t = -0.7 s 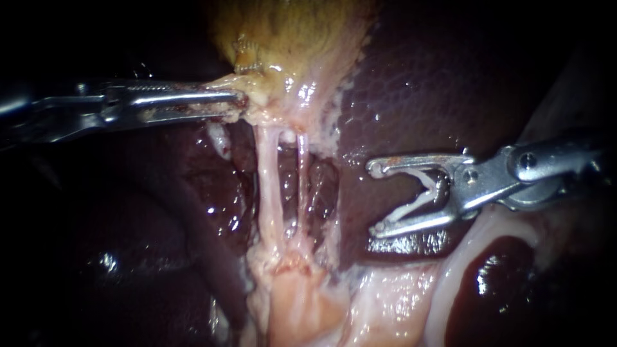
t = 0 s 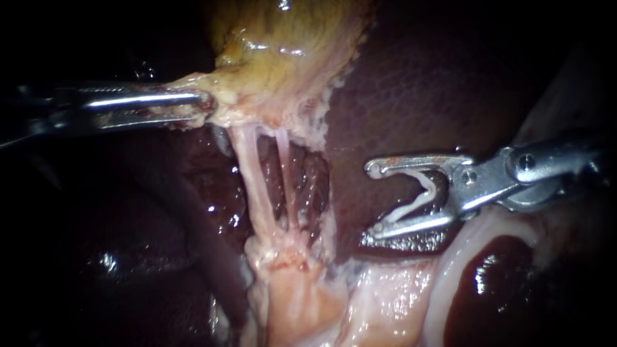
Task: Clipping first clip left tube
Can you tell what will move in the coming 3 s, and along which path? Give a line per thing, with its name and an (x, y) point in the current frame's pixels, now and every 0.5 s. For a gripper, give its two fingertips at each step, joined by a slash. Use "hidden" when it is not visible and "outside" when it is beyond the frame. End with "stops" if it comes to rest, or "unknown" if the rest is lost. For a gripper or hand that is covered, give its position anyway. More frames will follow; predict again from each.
white surgical clip: (410, 197) (346, 235) (308, 232) (273, 221) (266, 240) (260, 259) (255, 275)
thick pale pink tube: (255, 187) (255, 185) (254, 185) (254, 185) (250, 191) (247, 197) (244, 202)
right gripper: (367, 168)/(369, 233) (300, 205)/(301, 277) (273, 203)/(270, 267) (236, 193)/(231, 254) (228, 215)/(223, 272) (220, 237)/(215, 290) (213, 254)/(208, 304)

